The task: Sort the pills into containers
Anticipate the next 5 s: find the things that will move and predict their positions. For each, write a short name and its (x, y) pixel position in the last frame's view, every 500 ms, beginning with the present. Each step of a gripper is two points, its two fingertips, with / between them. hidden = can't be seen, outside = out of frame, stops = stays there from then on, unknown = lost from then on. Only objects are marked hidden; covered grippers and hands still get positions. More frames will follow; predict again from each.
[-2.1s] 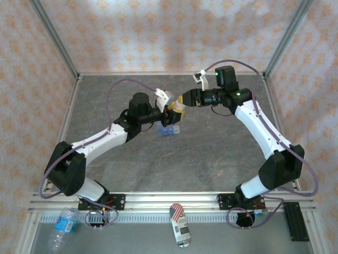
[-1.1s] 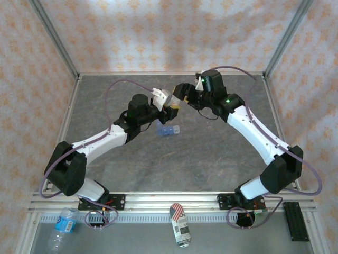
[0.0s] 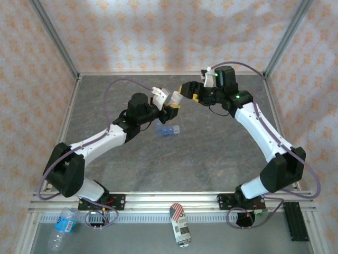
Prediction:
white pill bottle: (174, 102) (174, 103) (175, 105) (176, 106) (177, 106) (175, 105) (175, 105) (174, 105) (174, 105) (171, 107) (167, 109)
white bottle cap: (177, 96) (178, 97) (178, 98) (179, 99) (180, 100) (179, 99) (183, 98) (190, 97) (196, 97) hidden hidden
robot's left gripper: (174, 100)/(179, 106) (174, 101)/(180, 107) (174, 100)/(180, 106) (175, 101)/(181, 107) (178, 105)/(183, 111) (174, 100)/(180, 106) (174, 101)/(180, 107) (175, 101)/(180, 107) (176, 103)/(181, 109) (168, 106)/(174, 111) (165, 106)/(171, 111)
robot's right gripper: (180, 92)/(190, 96) (175, 90)/(184, 96) (173, 91)/(182, 96) (175, 94)/(180, 95) (176, 97)/(184, 97) (179, 92)/(190, 97) (175, 94)/(185, 98) (178, 93)/(182, 94) (192, 92)/(196, 92) (209, 122)/(214, 123) (209, 124)/(217, 126)

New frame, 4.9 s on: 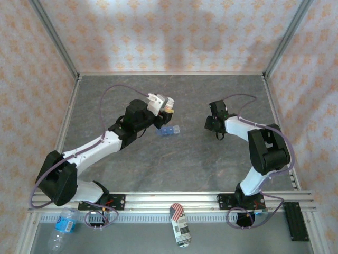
white pill bottle: (167, 108) (163, 112) (160, 118) (156, 127) (157, 129) (156, 131) (155, 132) (155, 133) stops
robot's left gripper: (166, 105)/(172, 111) (162, 108)/(168, 112) (156, 116)/(163, 120) (154, 126)/(160, 130) (156, 129)/(162, 133) (153, 134)/(159, 137) (152, 134)/(159, 137) (153, 135)/(159, 138) stops
robot's right gripper: (210, 124)/(217, 126) (205, 118)/(215, 121) (181, 114)/(192, 114) (177, 125)/(189, 124) stops

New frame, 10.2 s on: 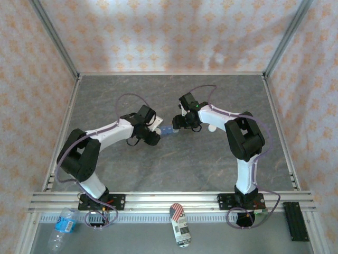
white pill bottle: (154, 134) (154, 131) (158, 117) (163, 103) (168, 88) (169, 96) (170, 104) (172, 112) (176, 114) (180, 116) (180, 117)
white bottle cap: (212, 128) (212, 128) (212, 128) (212, 128) (212, 128) (210, 121) (208, 114) (205, 106) (196, 106) (186, 107) (186, 110)
robot's left gripper: (150, 136)/(156, 140) (152, 130)/(158, 134) (155, 110)/(161, 114) (165, 84)/(172, 90) (170, 84)/(176, 91) (172, 86)/(178, 93) (172, 88)/(178, 95) (171, 107)/(177, 113) (178, 111)/(183, 118) stops
robot's right gripper: (176, 126)/(187, 125) (176, 126)/(187, 125) (181, 109)/(193, 110) (208, 114)/(221, 117) (208, 125)/(221, 128) (208, 126)/(219, 128) (209, 127)/(216, 128) (204, 104)/(210, 106) (193, 98)/(199, 99) (184, 106)/(188, 106) (184, 108)/(189, 109)

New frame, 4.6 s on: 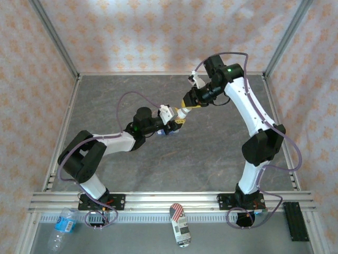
white pill bottle: (180, 116) (180, 117) (179, 117) (178, 119) (176, 120) (175, 118) (175, 113) (176, 108) (176, 104) stops
white bottle cap: (187, 108) (186, 110) (185, 112) (183, 113) (180, 114) (178, 113) (178, 107) (179, 102) (179, 97) stops
robot's left gripper: (181, 112)/(185, 119) (180, 112)/(184, 119) (181, 112)/(184, 120) (180, 113)/(184, 120) (174, 114)/(179, 121) (173, 113)/(178, 119) (175, 105)/(180, 111) (179, 98)/(182, 104) (181, 100)/(183, 105) stops
robot's right gripper: (184, 106)/(189, 107) (184, 109)/(189, 109) (183, 111)/(187, 111) (181, 112)/(186, 112) (177, 113)/(181, 114) (174, 110)/(180, 113) (180, 96)/(193, 103) (181, 89)/(193, 89) (176, 94)/(186, 91) (174, 95)/(183, 93) (177, 94)/(181, 93)

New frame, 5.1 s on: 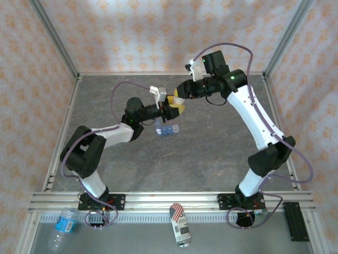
white pill bottle: (176, 104) (176, 104) (175, 106) (174, 107) (173, 107) (173, 106) (173, 105) (174, 102) (177, 98) stops
white bottle cap: (180, 97) (179, 97) (178, 99) (176, 100) (175, 100) (175, 99) (174, 99) (176, 96) (179, 91) stops
robot's left gripper: (182, 100)/(184, 106) (181, 99)/(184, 105) (181, 101)/(184, 107) (175, 104)/(180, 109) (173, 102)/(178, 107) (173, 102)/(179, 107) (172, 101)/(178, 106) (174, 96)/(181, 101) (177, 92)/(181, 97) (183, 95)/(185, 101) (183, 96)/(185, 101)
robot's right gripper: (177, 94)/(182, 93) (177, 93)/(182, 93) (177, 96)/(182, 96) (173, 99)/(178, 100) (173, 97)/(178, 99) (173, 97)/(177, 98) (171, 96)/(177, 98) (172, 90)/(187, 94) (184, 83)/(197, 84) (177, 87)/(187, 86) (176, 91)/(184, 90)

